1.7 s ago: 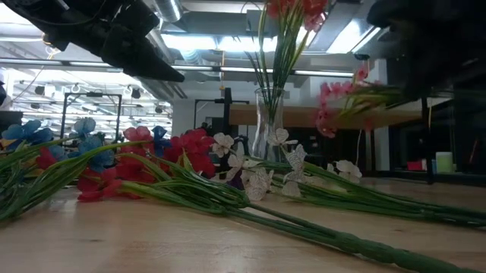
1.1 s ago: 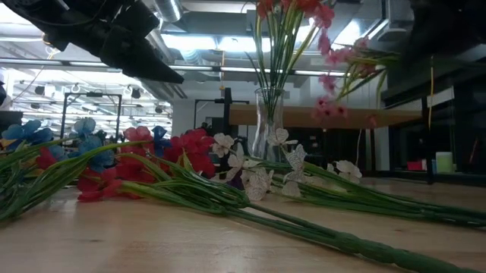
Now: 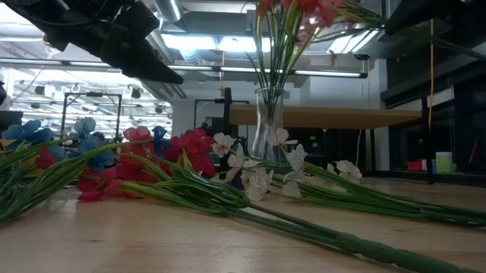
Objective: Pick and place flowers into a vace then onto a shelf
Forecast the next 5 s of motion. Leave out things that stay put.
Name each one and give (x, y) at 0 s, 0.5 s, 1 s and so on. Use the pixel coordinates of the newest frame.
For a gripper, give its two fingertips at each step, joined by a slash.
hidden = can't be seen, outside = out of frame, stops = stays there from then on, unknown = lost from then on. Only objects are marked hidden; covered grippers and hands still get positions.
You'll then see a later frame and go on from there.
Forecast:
pink flower bunch: (360, 19) (352, 22) (344, 25) (336, 26) (327, 23) (318, 20) (309, 20) (302, 24) (295, 28) (293, 33) (292, 36)
robot's left gripper: (183, 81)/(182, 81) (183, 81)/(183, 81) (183, 81)/(183, 81) (183, 81)/(182, 81) (183, 81)/(183, 81) (190, 66)/(190, 66) stops
robot's right gripper: (383, 35)/(383, 35) (368, 41)/(368, 41) (341, 41)/(341, 41) (322, 18)/(322, 18) (301, 10)/(301, 10) outside outside outside (274, 3)/(274, 3) (271, 13)/(271, 13) (270, 18)/(269, 19)

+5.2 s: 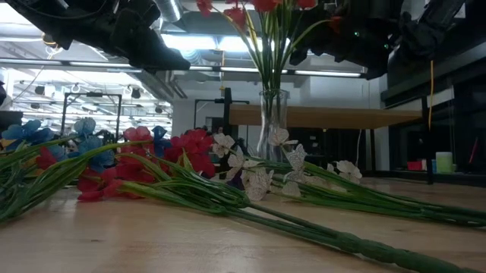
pink flower bunch: (292, 37) (293, 39) (293, 40) (293, 40) (293, 42) (292, 41) (289, 35) (286, 30) stops
orange-red flower bunch: (271, 51) (271, 52) (271, 52) (272, 52) (274, 51) (275, 51) (277, 51) (284, 52) stops
robot's right gripper: (269, 21)/(269, 21) (269, 27)/(269, 27) (270, 25)/(268, 29) (273, 21)/(266, 32) (278, 23)/(270, 36) (279, 25)/(270, 37) (275, 35)/(269, 44) (275, 30)/(269, 41) (279, 33)/(274, 44) (278, 39)/(276, 45) (279, 37)/(276, 43)

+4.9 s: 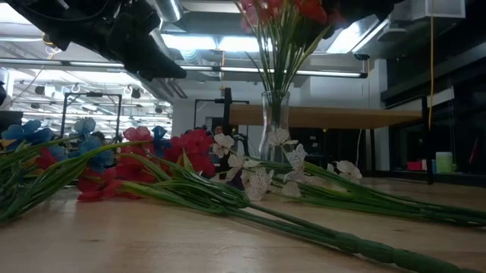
pink flower bunch: (284, 30) (288, 33) (290, 38) (291, 42) stops
robot's left gripper: (186, 75)/(186, 75) (186, 75)/(186, 75) (185, 75)/(185, 75) (185, 75)/(185, 75) (186, 75)/(185, 75) (186, 75)/(185, 75) (182, 73)/(182, 73) (152, 64)/(152, 64) (56, 90)/(56, 90) (43, 93)/(44, 93) outside/(13, 111)
robot's right gripper: (278, 39)/(276, 44) (290, 13)/(287, 20) outside outside (319, 4)/(319, 4) (326, 23)/(326, 23) (346, 64)/(346, 64) (346, 62)/(346, 62) stops

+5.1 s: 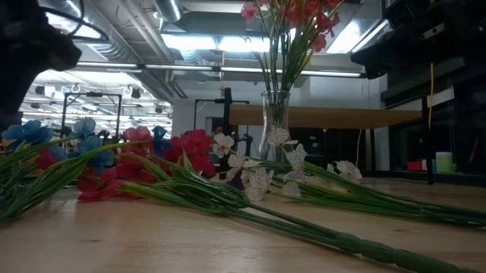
yellow flower bunch: (17, 158) (17, 158) (17, 158) (17, 158) (17, 158) (17, 158) (27, 152) (40, 141) (61, 116) (81, 90) (106, 64)
robot's left gripper: outside/(7, 114) outside outside outside outside outside outside outside (28, 133)/(30, 133) (52, 104)/(53, 103) (104, 77)/(105, 76)
robot's right gripper: (349, 61)/(349, 61) (350, 63)/(349, 63) (349, 68)/(348, 69) (347, 77)/(347, 77) (347, 77)/(347, 77) (347, 77)/(347, 77) (347, 77)/(347, 77) (347, 77)/(347, 77) (347, 77)/(347, 77) (346, 75)/(346, 75) (345, 73)/(345, 73)

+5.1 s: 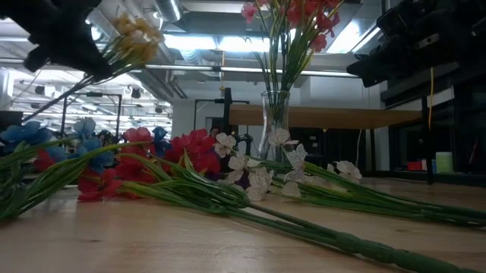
yellow flower bunch: (111, 59) (173, 44) (184, 26) (212, 14) (247, 13) (260, 17) (264, 25) (260, 39) (257, 50) stops
robot's left gripper: (110, 76)/(111, 75) (173, 66)/(174, 66) (189, 22)/(189, 21) (209, 6)/(209, 5) outside (264, 9)/(264, 8) (268, 28)/(269, 27) (271, 45)/(272, 42) (271, 76)/(273, 70) (259, 78)/(260, 73) (251, 87)/(250, 83)
robot's right gripper: (345, 73)/(345, 73) (344, 70)/(344, 70) (341, 60)/(341, 60) (338, 60)/(337, 60) (337, 59)/(336, 59) (335, 66)/(335, 66) stops

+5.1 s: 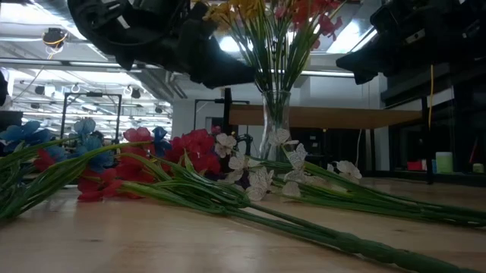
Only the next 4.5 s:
yellow flower bunch: (254, 52) (257, 53) (260, 54) (263, 55) (264, 54) (265, 52) (267, 51) (273, 52) (275, 57) (274, 58)
robot's left gripper: (253, 79)/(253, 74) (255, 73)/(256, 69) (256, 70)/(256, 70) (258, 78)/(258, 78) (260, 71)/(260, 70) (264, 62)/(265, 59) (268, 64)/(268, 63) (273, 65)/(273, 65) (274, 78)/(274, 78) (274, 77)/(274, 76)

